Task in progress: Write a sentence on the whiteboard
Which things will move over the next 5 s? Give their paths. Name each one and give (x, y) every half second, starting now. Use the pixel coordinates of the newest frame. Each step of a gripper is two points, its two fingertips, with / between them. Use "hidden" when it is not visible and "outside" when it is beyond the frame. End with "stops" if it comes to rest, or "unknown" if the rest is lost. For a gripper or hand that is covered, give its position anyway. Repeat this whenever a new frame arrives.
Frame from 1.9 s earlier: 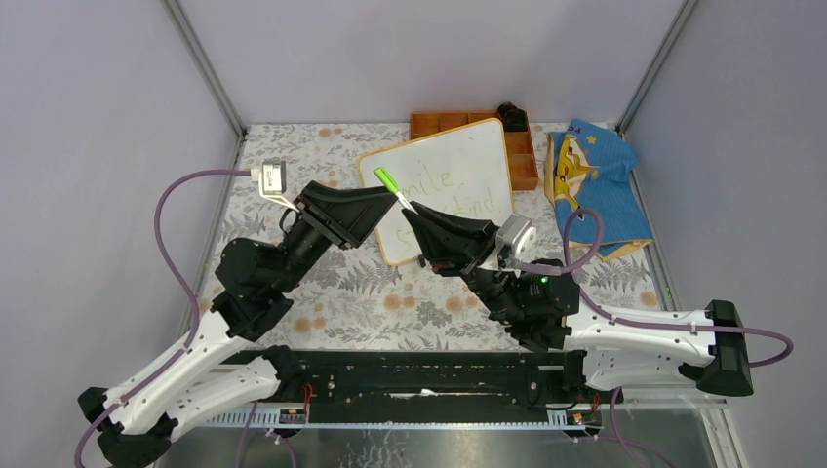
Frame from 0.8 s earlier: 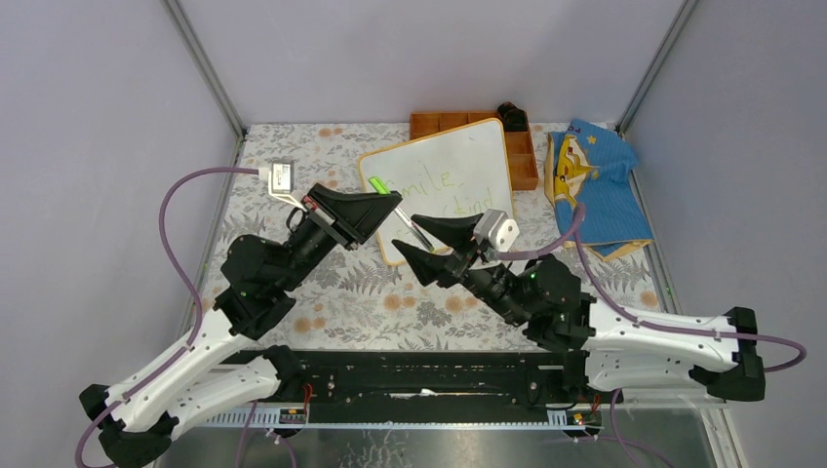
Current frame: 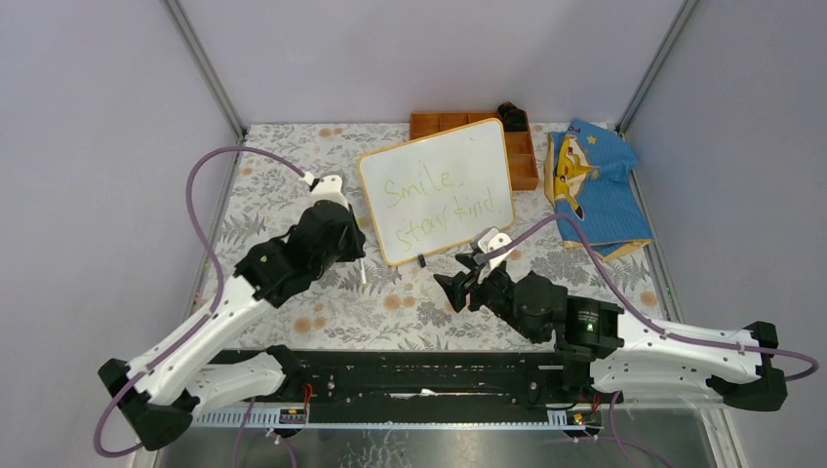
white marker with green cap: (359, 251) (336, 257) (341, 260) (345, 265) (348, 271) stops
robot's left gripper: (360, 237)/(362, 237) (335, 242)/(336, 241) (340, 244)/(341, 244) (344, 251)/(346, 251) (348, 258)/(350, 257) (348, 261)/(350, 261) (346, 263)/(350, 263) (343, 263)/(353, 262) (343, 264)/(352, 263) stops
robot's right gripper: (435, 274)/(455, 256) (443, 284)/(465, 268) (448, 277)/(471, 264) (436, 263)/(459, 250) (430, 260)/(452, 248) (438, 264)/(460, 252) (443, 265)/(465, 254) (445, 265)/(467, 254) (445, 265)/(467, 254) stops

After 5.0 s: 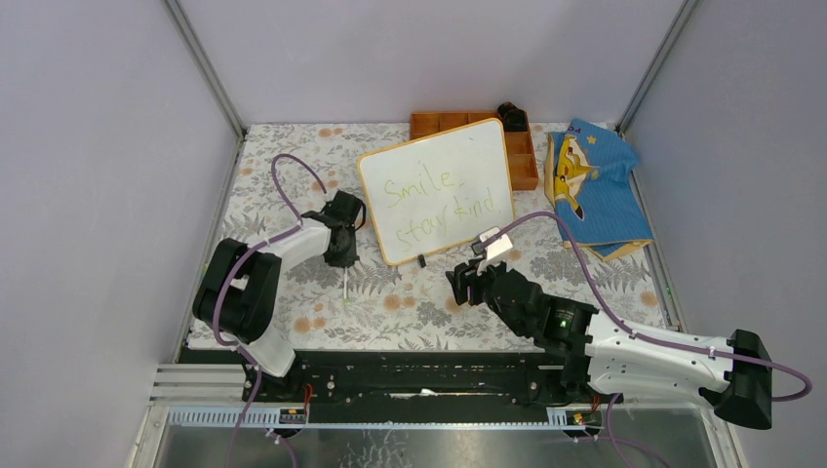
robot's left gripper: (344, 264)/(346, 264) (343, 261)/(344, 261) (340, 255)/(342, 255) (336, 255)/(346, 253) (318, 233)/(348, 224) (302, 212)/(336, 201) (314, 206)/(344, 193) (317, 208)/(346, 197) stops
robot's right gripper: (447, 272)/(469, 261) (448, 271)/(470, 260) (449, 270)/(471, 259) (447, 271)/(469, 259) (445, 263)/(470, 250) (435, 213)/(476, 208) (484, 241)/(518, 247) (478, 251)/(502, 253) (477, 242)/(493, 243) (476, 242)/(483, 242) (470, 242)/(498, 244)

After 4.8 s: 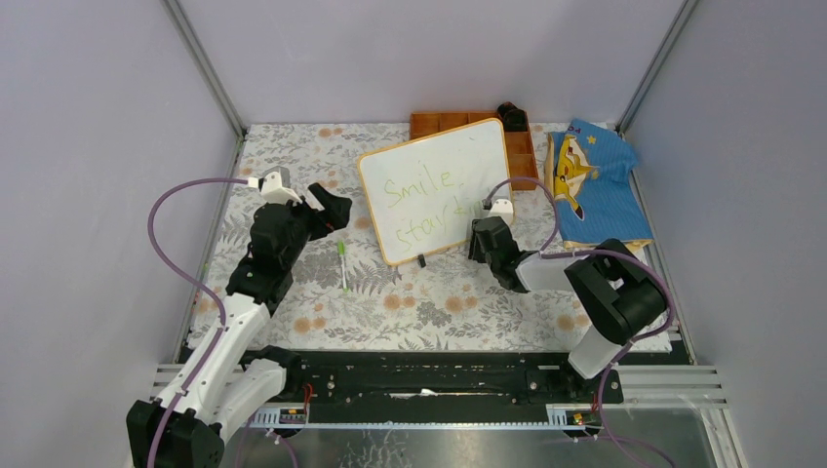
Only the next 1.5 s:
robot's left gripper: (321, 210)/(350, 200) (328, 212)/(358, 204) (338, 213)/(369, 207) (338, 213)/(369, 207)
robot's right gripper: (472, 243)/(486, 243) (481, 217)/(516, 225) (489, 189)/(532, 194) (497, 212)/(539, 213)

